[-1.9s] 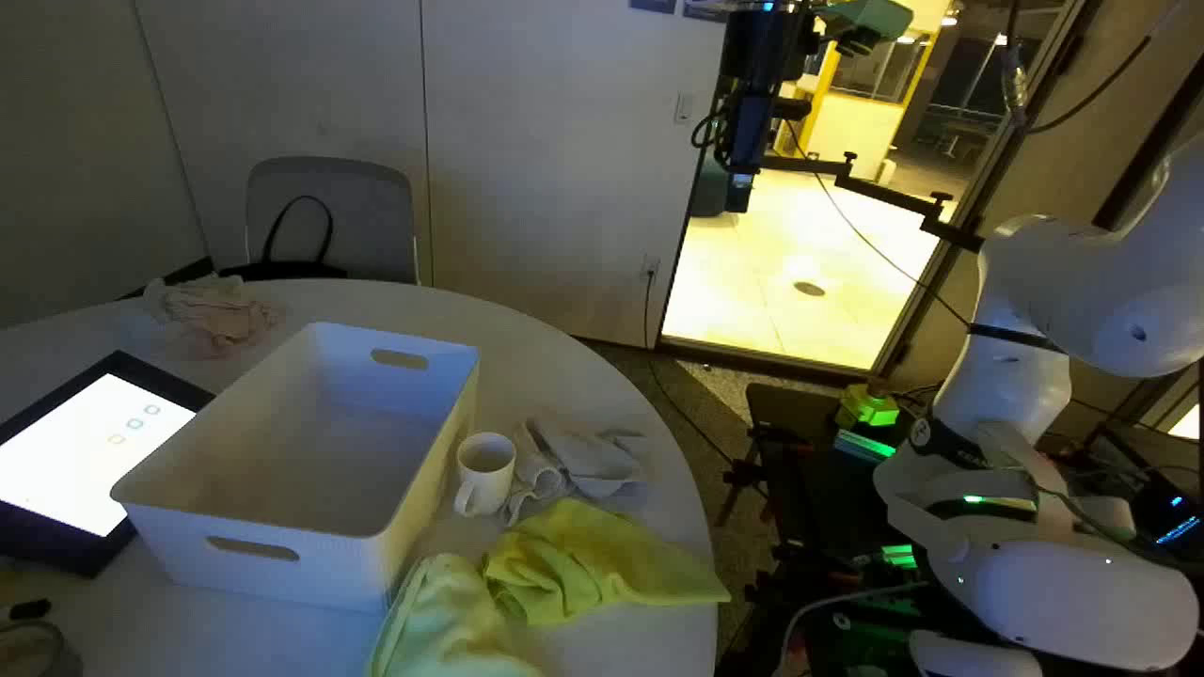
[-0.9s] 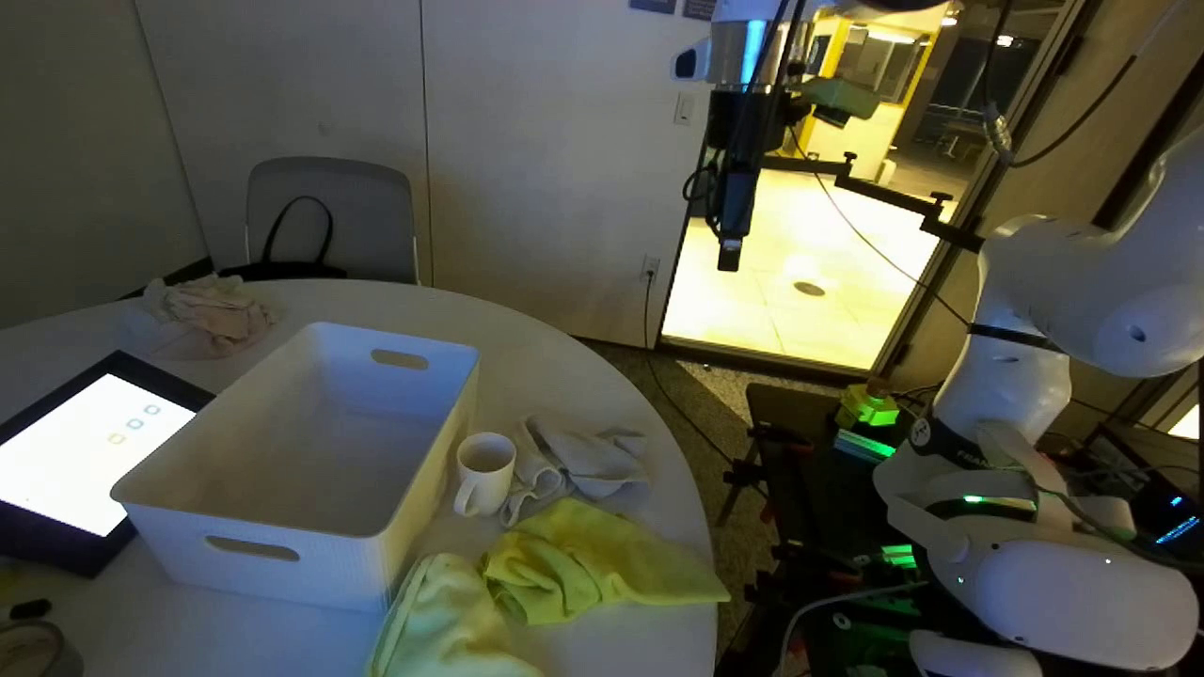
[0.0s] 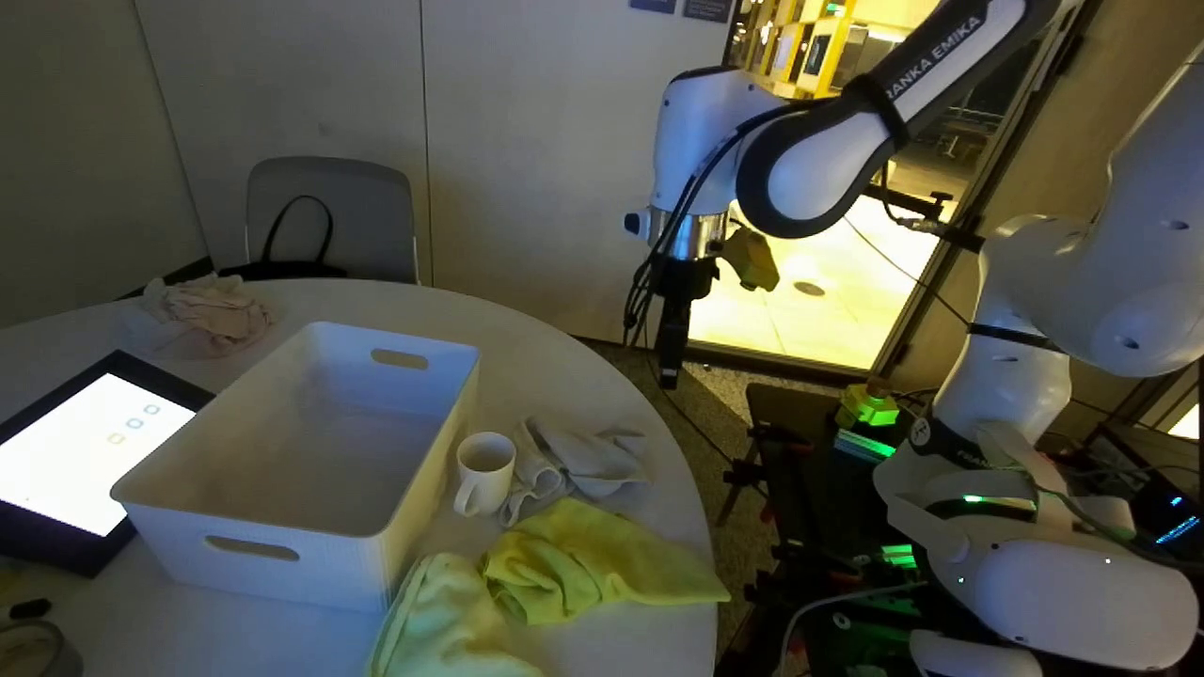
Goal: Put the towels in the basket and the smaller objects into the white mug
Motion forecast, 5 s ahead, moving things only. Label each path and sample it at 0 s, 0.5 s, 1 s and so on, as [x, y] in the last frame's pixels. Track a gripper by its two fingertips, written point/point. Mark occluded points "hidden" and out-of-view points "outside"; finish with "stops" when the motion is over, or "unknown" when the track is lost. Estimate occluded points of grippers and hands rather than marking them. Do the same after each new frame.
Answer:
white towel: [579, 463] [579, 463] [579, 463] [579, 463] [579, 463] [579, 463] [579, 463] [579, 463] [576, 459] [572, 448] [580, 418]
gripper: [670, 351]/[667, 386] [657, 391]/[650, 428] [650, 416]/[640, 452] [642, 434]/[630, 469] [638, 450]/[626, 485] [634, 462]/[621, 497] [626, 463]/[612, 494] [613, 476]/[608, 487] [606, 476]/[605, 479] [602, 440]/[601, 443] [605, 369]/[604, 372]

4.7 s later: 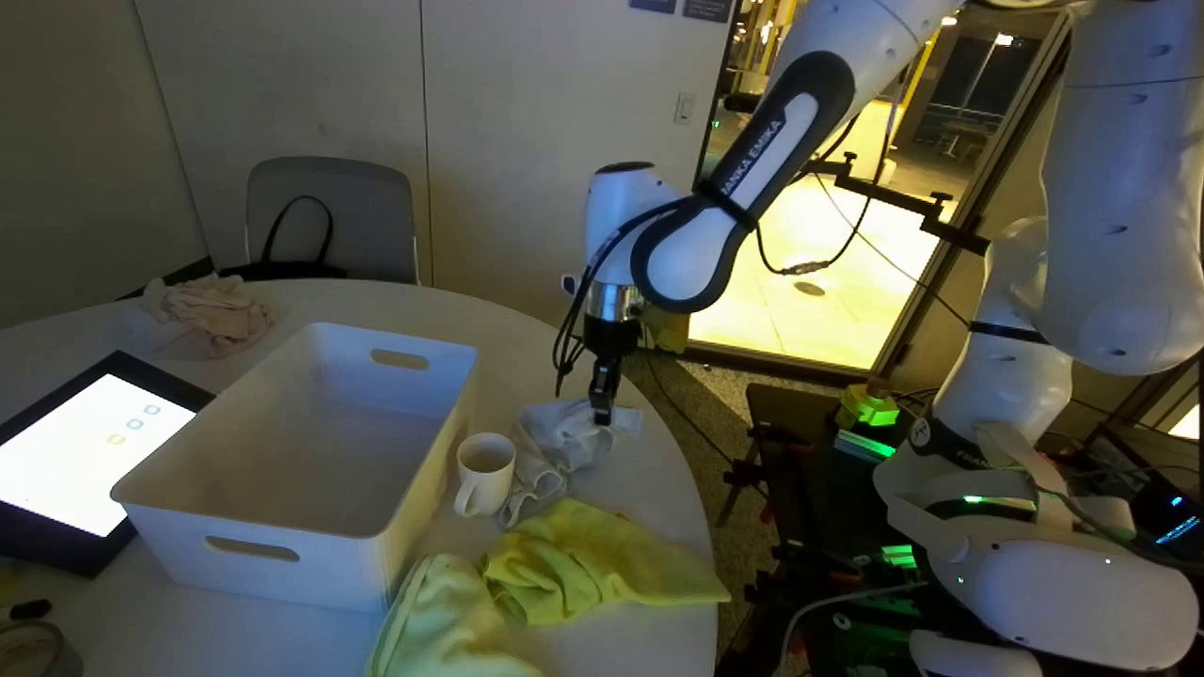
white towel: [570, 444] [585, 406] [600, 367] [593, 340] [563, 304] [513, 291] [448, 277] [391, 268] [358, 269] [350, 350] [359, 457]
gripper: [603, 420]/[602, 423] [609, 344]/[608, 347] [635, 287]/[635, 289] [621, 247]/[621, 249] [592, 211]/[591, 213] [545, 181]/[544, 182] [468, 156]/[464, 156] [393, 146]/[388, 146] [340, 154]/[333, 153] [335, 166]/[320, 165] [403, 192]/[351, 199]

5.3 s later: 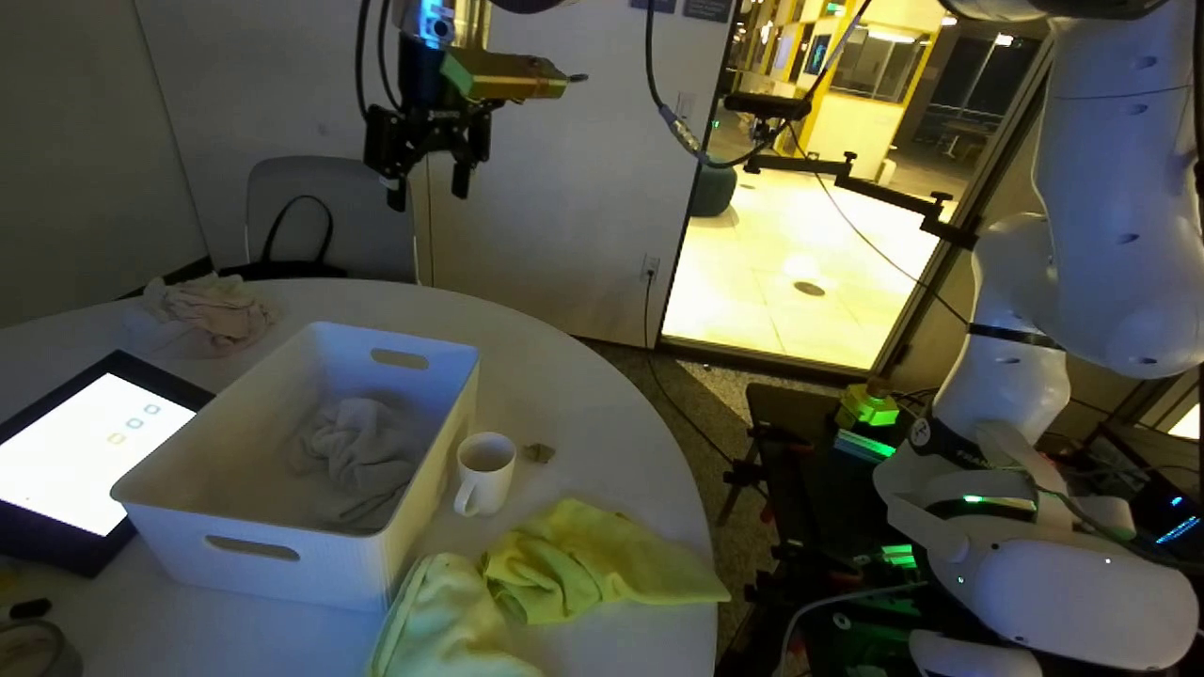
gripper: [458, 194]/[401, 207] [566, 240]/[525, 260] [615, 321]/[585, 347] [608, 383]/[579, 410] [596, 417]/[567, 446] [572, 429]/[545, 461] [562, 431]/[536, 465] [560, 437]/[535, 472] [554, 437]/[531, 472] stops

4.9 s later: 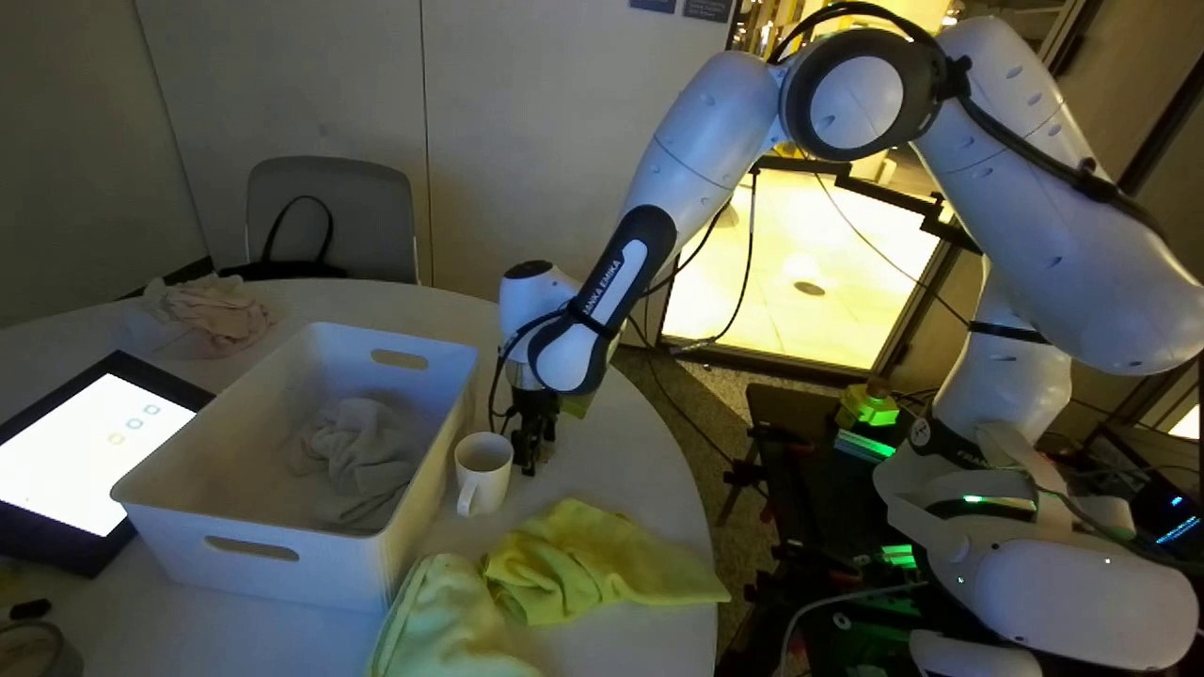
small brown packet: [540, 453] [540, 453] [539, 453] [539, 452] [538, 451] [545, 448] [554, 439] [549, 440] [533, 447] [514, 452] [497, 453]
gripper: [548, 440]/[530, 473] [545, 440]/[529, 473] [544, 440]/[529, 472] [535, 450]/[529, 464] [533, 455]/[531, 459] [542, 455]/[540, 459] [555, 440]/[553, 444] [548, 443]/[547, 448] [526, 457]/[524, 462] [506, 458]/[504, 464] [492, 456]/[489, 462]

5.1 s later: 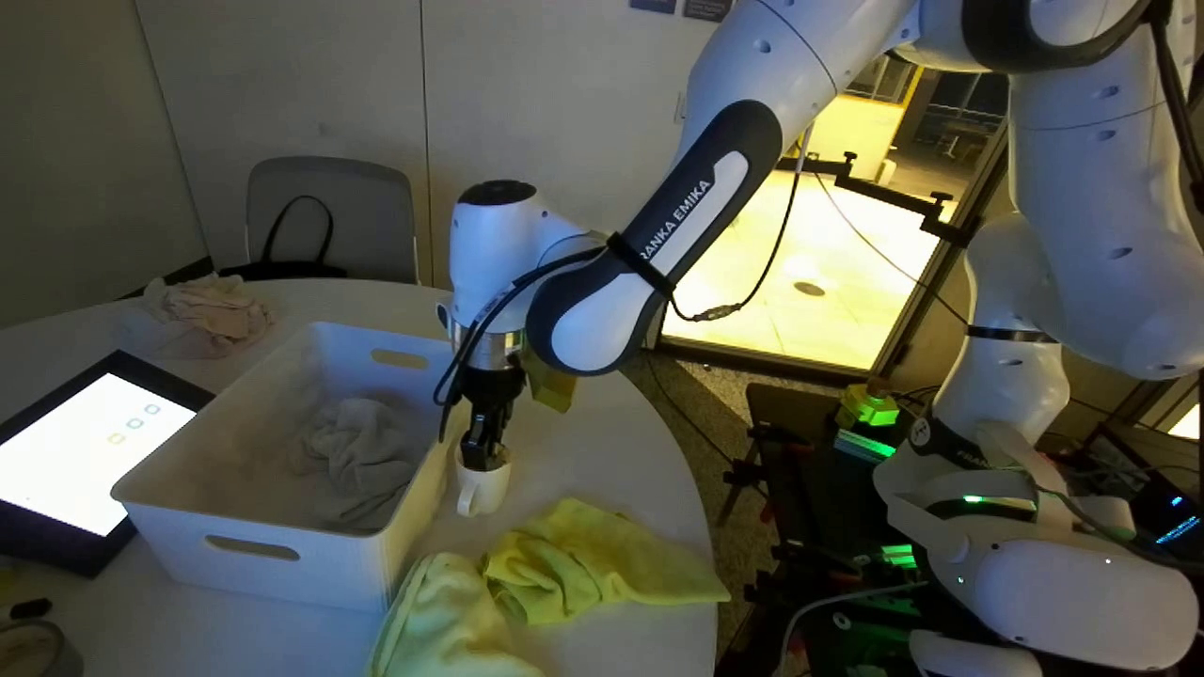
gripper: [490, 457]/[487, 462] [478, 456]/[476, 462] [476, 449]/[473, 455] [478, 443]/[474, 451] [481, 429]/[467, 459] [510, 420]/[493, 468] [586, 451]/[587, 502] [632, 475]/[643, 525] [651, 497]/[667, 546] [654, 526]/[671, 575] [649, 543]/[664, 592]

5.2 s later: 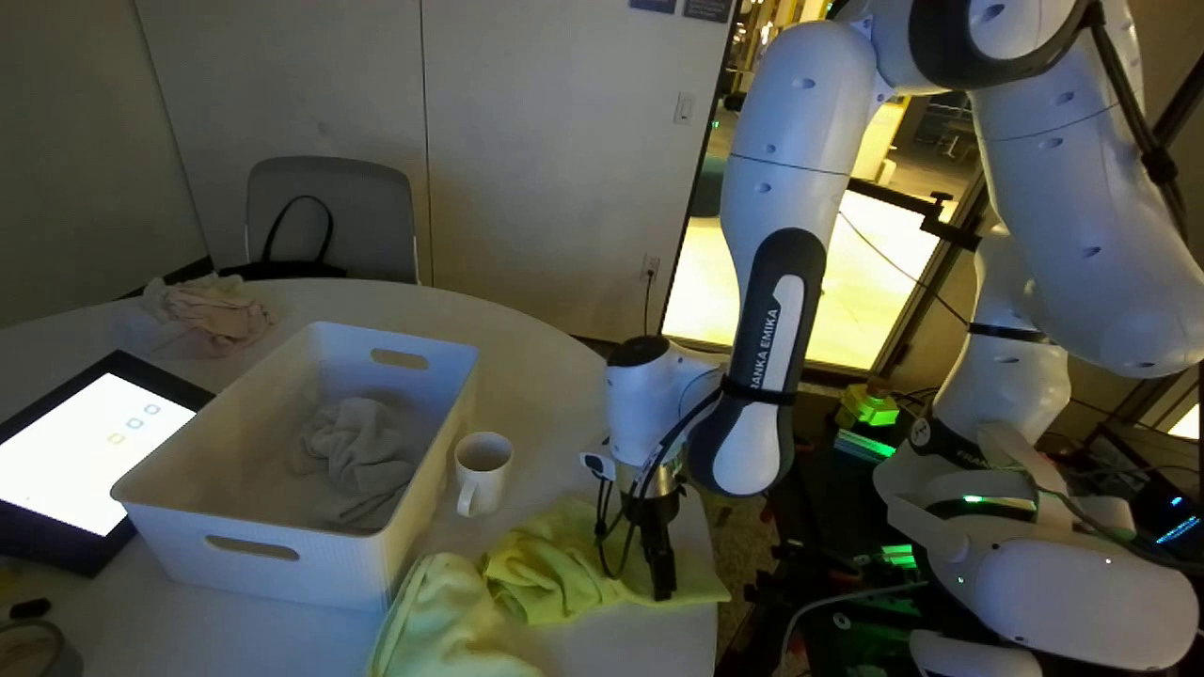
yellow-green towel: [591, 562] [591, 562] [581, 561] [568, 533] [555, 501] [559, 460] [566, 419] [567, 382] [553, 361] [498, 342] [426, 341]
gripper: [648, 546]/[663, 596] [646, 549]/[659, 594] [641, 559]/[645, 576] [620, 519]/[621, 525] [587, 444]/[587, 450] [582, 370]/[581, 376] [597, 316]/[596, 322] [590, 283]/[589, 289] [580, 254]/[578, 259] [541, 210]/[538, 215] [461, 209]/[456, 213]

